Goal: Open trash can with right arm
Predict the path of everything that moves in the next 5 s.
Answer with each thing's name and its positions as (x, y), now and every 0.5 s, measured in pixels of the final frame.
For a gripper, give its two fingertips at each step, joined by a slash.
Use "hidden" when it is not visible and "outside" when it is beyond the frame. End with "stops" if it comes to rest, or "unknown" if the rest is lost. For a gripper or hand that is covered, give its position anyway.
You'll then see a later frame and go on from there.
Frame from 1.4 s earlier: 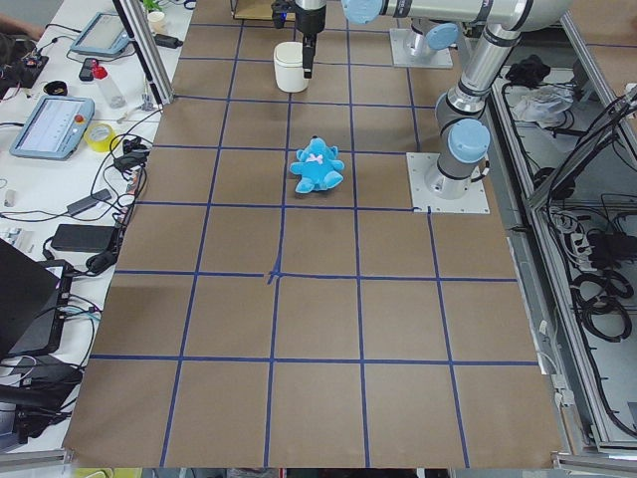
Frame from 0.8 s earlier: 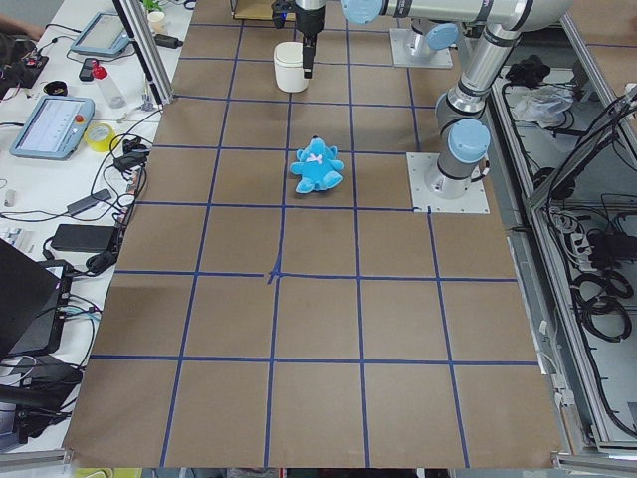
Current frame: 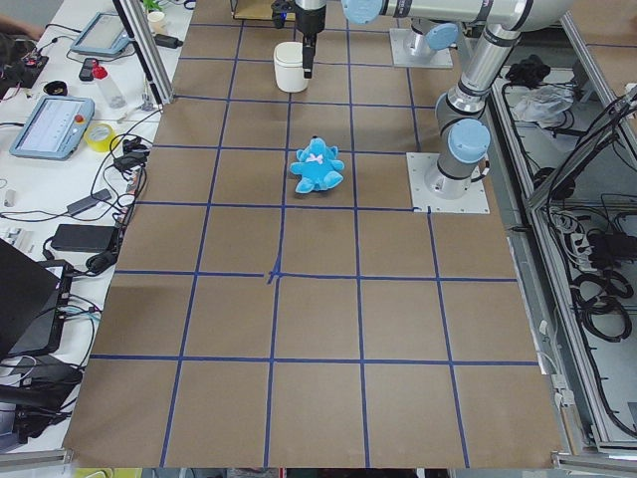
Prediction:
left gripper: (300, 34)/(300, 33) (300, 34)/(300, 33) (300, 34)/(300, 33) (298, 36)/(298, 35) (295, 39)/(295, 38) (293, 42)/(293, 41) (291, 45)/(291, 44) (291, 46)/(291, 45) (293, 43)/(293, 42) (296, 38)/(296, 37) (300, 34)/(300, 33)

